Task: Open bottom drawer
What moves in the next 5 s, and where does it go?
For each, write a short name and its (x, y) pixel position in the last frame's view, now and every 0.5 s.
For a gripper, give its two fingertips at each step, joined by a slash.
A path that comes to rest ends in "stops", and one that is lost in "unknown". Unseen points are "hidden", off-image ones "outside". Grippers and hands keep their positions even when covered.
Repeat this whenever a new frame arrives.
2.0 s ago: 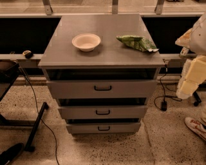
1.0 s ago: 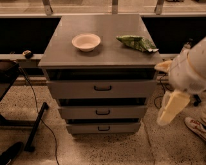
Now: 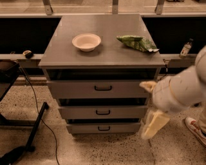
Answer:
robot gripper: (140, 84)/(144, 138) (132, 103)/(136, 151) (126, 111)/(132, 157) (124, 114)/(126, 157) (123, 118)/(123, 159) (122, 121)/(122, 159) (119, 121)/(120, 155) (119, 123)/(119, 153) (119, 123)/(119, 152) (120, 120)/(122, 146) (123, 118)/(126, 141)

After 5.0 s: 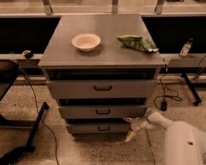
grey drawer with black handle: (103, 126) (103, 126) (103, 126) (103, 126) (103, 126) (103, 127) (103, 127) (104, 130) (104, 131) (104, 134) (104, 136)
robot gripper: (123, 118)/(126, 141) (123, 118)/(127, 141) (123, 119)/(127, 143) (123, 121)/(127, 145) (123, 121)/(126, 145) (122, 121)/(125, 143) (122, 123)/(123, 140) (121, 126)/(123, 140) (121, 130)/(124, 143) (123, 135)/(126, 151) (123, 136)/(126, 154)

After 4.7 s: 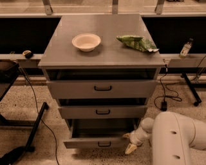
grey drawer with black handle: (104, 134) (104, 137) (104, 139) (104, 141) (104, 141) (104, 141) (104, 140) (104, 138) stops
robot gripper: (123, 136)/(126, 153) (123, 136)/(126, 154) (123, 137)/(126, 155) (122, 134)/(126, 158) (113, 132)/(118, 162) (107, 136)/(111, 160) (104, 141)/(107, 156) (104, 145)/(105, 151) (104, 144)/(104, 149) (103, 140)/(105, 152) (99, 130)/(106, 158)

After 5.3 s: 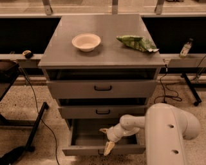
grey drawer with black handle: (104, 138) (104, 138) (104, 138) (104, 138) (104, 139) (104, 140) (104, 144) stops
robot gripper: (100, 130)/(105, 155) (102, 132)/(104, 144) (104, 134)/(105, 136) (105, 140)/(106, 141) (105, 144)/(106, 145) (103, 147)/(104, 148) (102, 152)/(103, 154) (102, 154)/(103, 155) (102, 153)/(103, 155) (103, 153)/(104, 155) (103, 155)/(105, 157)

